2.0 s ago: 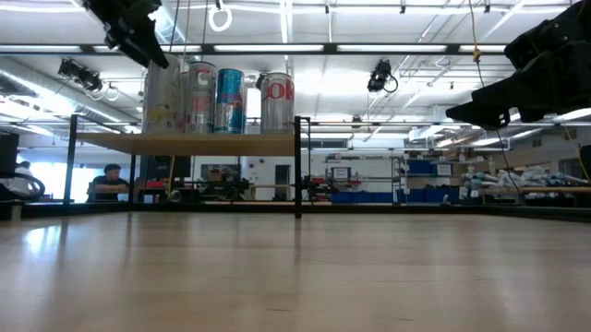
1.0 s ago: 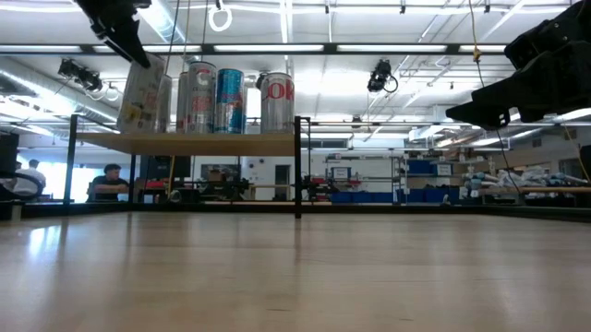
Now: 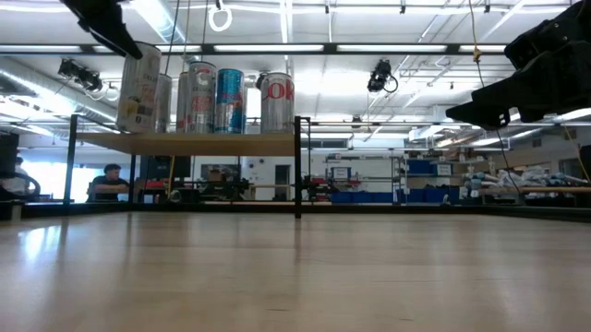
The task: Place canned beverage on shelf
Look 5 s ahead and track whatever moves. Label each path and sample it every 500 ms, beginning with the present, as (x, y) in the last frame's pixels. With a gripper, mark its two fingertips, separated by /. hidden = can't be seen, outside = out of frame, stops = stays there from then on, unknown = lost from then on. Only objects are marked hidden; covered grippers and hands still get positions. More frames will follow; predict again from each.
robot's left gripper: (143, 62)/(142, 57) (144, 63)/(147, 57) (147, 72)/(152, 67) (143, 74)/(150, 70) (141, 75)/(149, 70) (141, 74)/(150, 69) (139, 76)/(151, 69) (129, 60)/(143, 51) (130, 38)/(139, 17) (146, 53)/(151, 28) (159, 64)/(167, 41)

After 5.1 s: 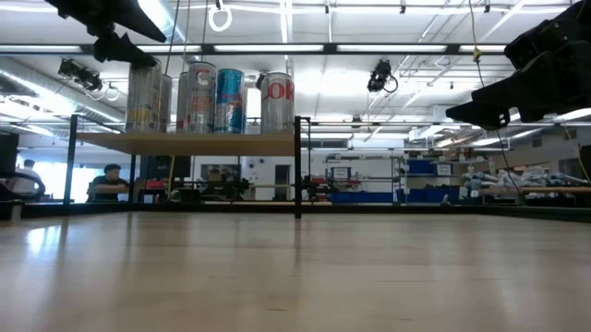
robot's left gripper: (158, 65)/(167, 42) (157, 67)/(171, 50) (151, 68)/(168, 55) (141, 72)/(162, 62) (137, 73)/(159, 64) (151, 70)/(174, 59) (145, 70)/(170, 63) (130, 74)/(158, 71) (120, 70)/(148, 66) (121, 65)/(150, 62) (130, 70)/(156, 65)

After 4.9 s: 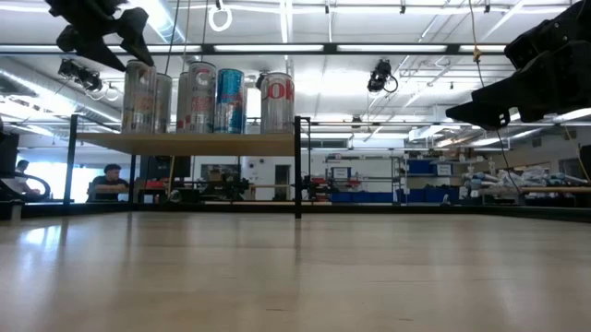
robot's left gripper: (128, 70)/(155, 65) (132, 67)/(157, 62) (161, 45)/(181, 32) (195, 43)/(215, 28) (195, 51)/(217, 40) (197, 60)/(219, 49) (202, 55)/(223, 43) (223, 59)/(242, 43) (227, 64)/(246, 48) (222, 70)/(242, 55) (216, 69)/(235, 55)

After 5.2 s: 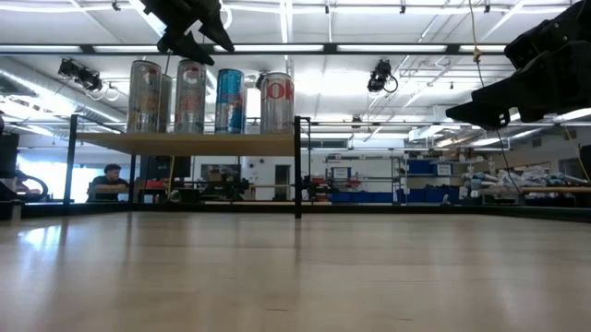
robot's left gripper: (213, 69)/(232, 57) (211, 71)/(231, 58) (208, 68)/(228, 54) (208, 60)/(227, 47) (214, 40)/(230, 25) (211, 15)/outside (201, 15)/outside (213, 33)/(200, 4) (209, 88)/(191, 76) (194, 129)/(177, 121) (183, 146)/(165, 143)

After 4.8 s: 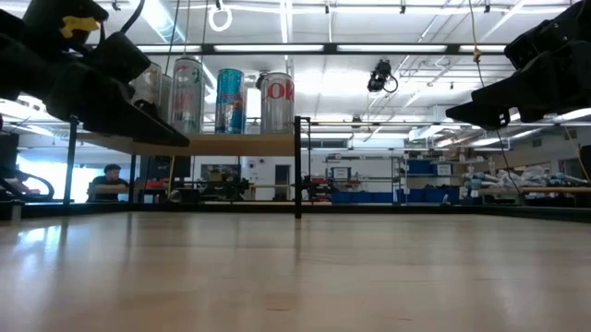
robot's left gripper: (188, 141)/(170, 135) (180, 133)/(158, 131) (168, 122)/(145, 118) (159, 120)/(133, 111) (154, 88)/(117, 81) (153, 70)/(118, 57) (151, 59)/(116, 42) stops
robot's right gripper: (471, 98)/(446, 115) (471, 98)/(446, 115) (471, 98)/(446, 115) (471, 98)/(446, 115) (471, 98)/(446, 115) (471, 98)/(446, 115) (474, 87)/(448, 106) (476, 66)/(450, 90) stops

